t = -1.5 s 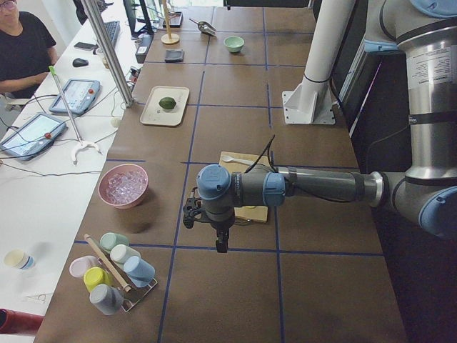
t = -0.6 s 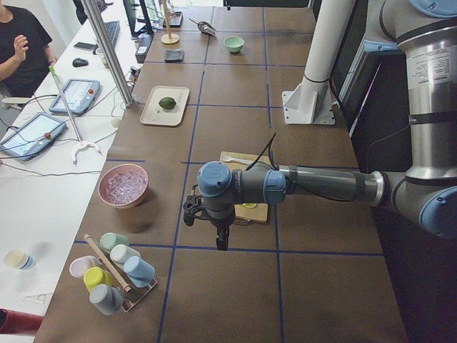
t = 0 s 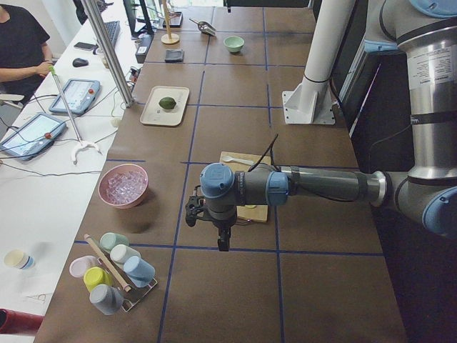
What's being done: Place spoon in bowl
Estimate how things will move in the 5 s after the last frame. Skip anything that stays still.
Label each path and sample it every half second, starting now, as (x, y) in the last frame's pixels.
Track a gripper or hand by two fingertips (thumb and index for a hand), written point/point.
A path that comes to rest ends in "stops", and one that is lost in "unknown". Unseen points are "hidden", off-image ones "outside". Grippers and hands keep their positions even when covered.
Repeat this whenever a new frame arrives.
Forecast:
green bowl: (234, 44) (234, 44) (234, 44) (233, 45) (231, 49) (231, 67) (230, 82) (228, 93) (228, 100) stops
robot's left gripper: (227, 247)/(229, 221) (226, 246)/(229, 221) (226, 245)/(229, 220) (226, 244)/(229, 219) (226, 244)/(229, 218) (229, 239)/(232, 214) (228, 238)/(231, 213) (228, 236)/(231, 211) (228, 236)/(231, 211) (228, 235)/(231, 210) (227, 229)/(231, 204)
robot's right gripper: (232, 15)/(231, 10) (232, 28)/(232, 22) (238, 39)/(237, 35) (238, 44)/(238, 40) (233, 45)/(233, 45) (233, 61)/(233, 61) (234, 85)/(234, 84) (232, 96)/(233, 96) (233, 97)/(233, 96) (233, 97)/(234, 95) (231, 88)/(234, 82)

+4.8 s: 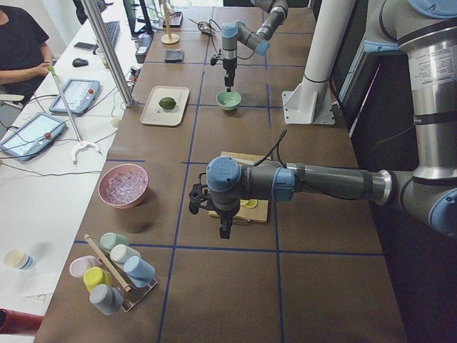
white spoon: (237, 160) (237, 160) (237, 160) (237, 160) (237, 160) (237, 160) (237, 160) (238, 161) (238, 161) (238, 136) (237, 116)
robot's left gripper: (227, 233)/(231, 208) (226, 212)/(231, 188) (225, 188)/(231, 167) (223, 169)/(231, 153) (231, 166)/(238, 152) (230, 167)/(236, 153) (231, 166)/(236, 156) (234, 163)/(235, 160) (235, 163)/(236, 160) (236, 150)/(237, 148) (237, 112)/(238, 110)
robot's right gripper: (232, 94)/(234, 89) (227, 65)/(231, 60) (228, 43)/(231, 39) (231, 33)/(232, 28) (234, 21)/(234, 15) stops

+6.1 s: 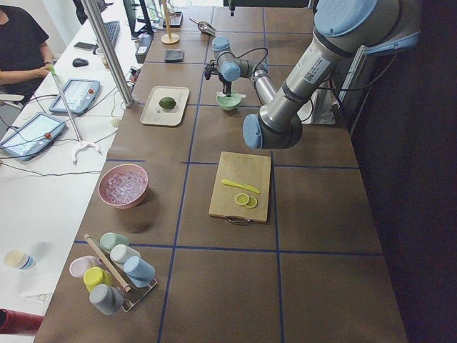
hand on the left: (48, 67)/(51, 70) (48, 67)/(51, 70) (48, 67)/(51, 70) (48, 67)/(51, 69) (48, 67)/(51, 70) (48, 69)/(50, 72) (47, 71)/(50, 74) (41, 80)/(45, 82) (38, 84)/(42, 86) (39, 83)/(44, 85) (45, 73)/(50, 82)
robot's left gripper: (229, 97)/(230, 95) (228, 98)/(230, 89) (224, 113)/(228, 101) (209, 147)/(217, 134) (198, 202)/(207, 182) (199, 241)/(208, 216) (206, 255)/(214, 228) (209, 260)/(217, 233) (209, 258)/(216, 232) (205, 254)/(211, 228) (206, 246)/(211, 220)

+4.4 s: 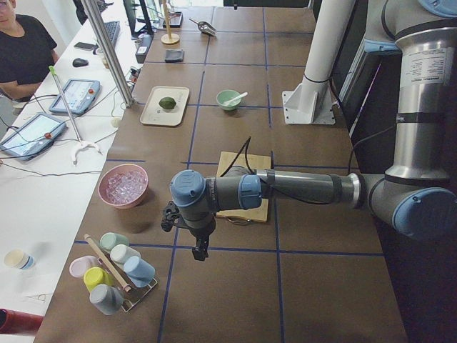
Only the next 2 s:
white reacher stick with green handle: (74, 123) (74, 123) (72, 121) (67, 114) (63, 107)
hand on the left: (39, 84)/(43, 86) (44, 74)/(49, 82) (48, 67)/(54, 79) (49, 66)/(56, 77) (50, 66)/(58, 74)
robot's left gripper: (205, 254)/(211, 228) (206, 247)/(211, 221) (206, 245)/(212, 219) (207, 251)/(213, 226) (208, 252)/(215, 226)

